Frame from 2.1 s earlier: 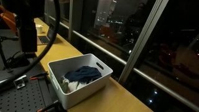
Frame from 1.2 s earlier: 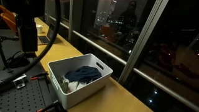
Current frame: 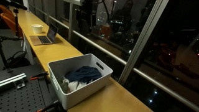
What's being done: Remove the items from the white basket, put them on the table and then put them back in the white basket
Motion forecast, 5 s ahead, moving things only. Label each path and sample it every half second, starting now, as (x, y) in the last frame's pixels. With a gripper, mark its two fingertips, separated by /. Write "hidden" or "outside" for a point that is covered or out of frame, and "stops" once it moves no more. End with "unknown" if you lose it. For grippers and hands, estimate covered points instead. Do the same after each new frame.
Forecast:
navy blue cloth: (83, 75) (83, 75) (83, 75) (83, 75) (83, 76) (82, 76) (85, 73) (88, 61) (83, 32) (72, 14) (64, 19)
white towel: (76, 84) (76, 84) (76, 84) (76, 84) (75, 84) (75, 85) (75, 82) (77, 72) (78, 47) (68, 27) (60, 30)
gripper: (90, 32)/(81, 28) (99, 45)/(90, 40) (95, 60)/(88, 53) (90, 73)/(85, 66) (83, 85)/(79, 77) (80, 86)/(78, 80) (81, 77)/(81, 76) (87, 54)/(87, 54) (82, 25)/(82, 25) outside (60, 2)/(60, 2)

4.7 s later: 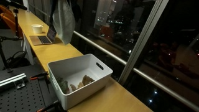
navy blue cloth: (68, 9) (63, 24) (58, 40) (56, 56) stops
white towel: (64, 21) (58, 35) (52, 50) (48, 64) stops
plush carrot with green leaves: (65, 87) (65, 87) (65, 87) (65, 87) (65, 87) (65, 88) (65, 88) (65, 89) (64, 83) (71, 56) (65, 56)
gripper: outside (60, 11)/(60, 11) (58, 29)/(56, 28) (66, 30)/(62, 26) (70, 55)/(66, 49) (62, 85)/(60, 75) (63, 91)/(61, 80) (62, 90)/(62, 84) (65, 81)/(65, 80) (72, 54)/(72, 54) (67, 26)/(67, 26)

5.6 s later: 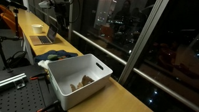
brown plush animal: (83, 84) (83, 84) (83, 84) (83, 84) (83, 84) (83, 84) (83, 84) (82, 84) (82, 83) (79, 73) (73, 53)
gripper: (67, 31)/(64, 30) (73, 51)/(68, 47) (75, 64)/(71, 60) (84, 69)/(78, 65) (89, 74)/(83, 68) (84, 85)/(80, 77) (86, 86)/(81, 78) (84, 90)/(80, 81) (82, 90)/(80, 85) (84, 73)/(83, 72) (83, 45)/(82, 44)

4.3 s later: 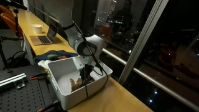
brown plush animal: (82, 83) (76, 62) (70, 42) (63, 30) (55, 41) (48, 51) stops
gripper: (82, 85)/(81, 83) (85, 58)/(84, 58) (76, 32)/(75, 32) (65, 29)/(64, 28) (58, 38)/(56, 37) (57, 42)/(52, 38) (60, 48)/(54, 43) (66, 57)/(60, 53) (66, 55)/(61, 51) (68, 60)/(62, 56) (69, 60)/(64, 56)

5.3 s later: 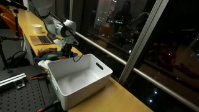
plush carrot with green leaves: (57, 58) (56, 58) (59, 55) (65, 62) (72, 73) (79, 83) (79, 85) stops
gripper: (69, 61)/(64, 57) (66, 63)/(63, 60) (66, 59)/(65, 58) (72, 43)/(71, 43) (86, 34)/(85, 33) (92, 34)/(87, 31) (77, 32)/(71, 29) (61, 45)/(55, 42) (59, 56)/(53, 52) (57, 62)/(52, 58) (56, 63)/(52, 59)

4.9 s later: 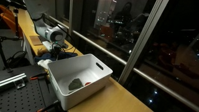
navy blue cloth: (56, 57) (56, 57) (58, 56) (63, 51) (70, 37) (84, 27) (98, 28) (94, 30) (89, 36) (85, 49) (80, 65)
white towel: (48, 64) (48, 64) (52, 62) (62, 55) (70, 43) (82, 31) (94, 32) (90, 33) (86, 44) (81, 58) (75, 73)
brown plush animal: (47, 52) (47, 52) (49, 53) (52, 55) (56, 58) stops
gripper: (56, 63)/(52, 59) (55, 62)/(54, 60) (57, 58)/(57, 57) (66, 43)/(65, 43) (76, 21)/(75, 21) outside outside outside (97, 10)/(96, 10) (93, 19)/(92, 19) (87, 34)/(84, 31)

